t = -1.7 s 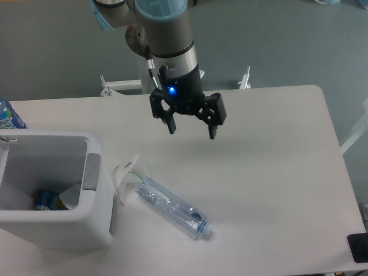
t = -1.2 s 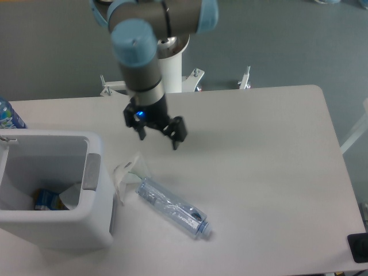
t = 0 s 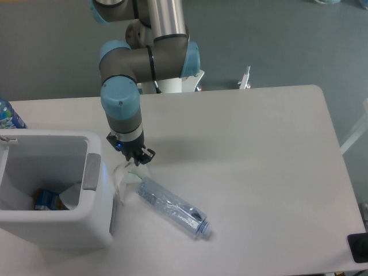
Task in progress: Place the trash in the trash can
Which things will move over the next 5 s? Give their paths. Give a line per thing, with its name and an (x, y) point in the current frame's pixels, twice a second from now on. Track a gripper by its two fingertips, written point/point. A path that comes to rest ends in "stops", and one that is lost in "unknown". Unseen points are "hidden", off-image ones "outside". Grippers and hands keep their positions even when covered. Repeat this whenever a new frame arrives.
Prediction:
crumpled white plastic wrapper: (129, 177) (133, 168) (136, 158) (148, 147) (137, 145) (81, 155) (57, 167) (57, 178) (63, 189) (68, 198) (68, 198)
gripper: (134, 162)/(134, 162) (135, 151)/(135, 151) (142, 134)/(142, 134) (157, 117)/(157, 117) (147, 106)/(147, 106) (95, 117)/(95, 117) (60, 136)/(60, 136) (70, 147)/(39, 126) (134, 153)/(90, 134) (216, 147)/(171, 145) (249, 150)/(211, 161)

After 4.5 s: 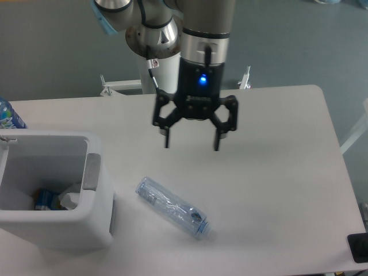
clear plastic bottle: (173, 208) (173, 208) (173, 208) (173, 208) (173, 208) (173, 208) (173, 208) (173, 207) (171, 205) (173, 206) (186, 201)
gripper: (216, 147)/(171, 145) (249, 150)/(211, 161) (232, 185)/(201, 199) (233, 209)/(205, 226) (234, 226)/(209, 244) (229, 229)/(204, 248) (225, 230)/(205, 246) (219, 228)/(205, 240) (213, 231)/(206, 236) (213, 232)/(208, 236) (237, 230)/(232, 233)

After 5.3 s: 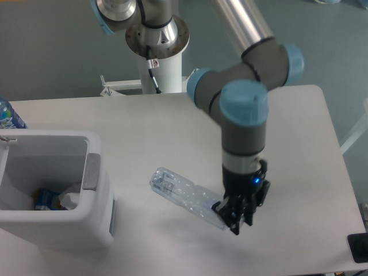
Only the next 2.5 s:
clear plastic bottle: (193, 198) (171, 185) (149, 172) (113, 169) (70, 179) (60, 188)
gripper: (243, 226)/(240, 228) (283, 198)/(279, 200) (236, 187)/(231, 188) (150, 198)/(144, 198) (92, 219)/(86, 219) (91, 223)/(35, 215)

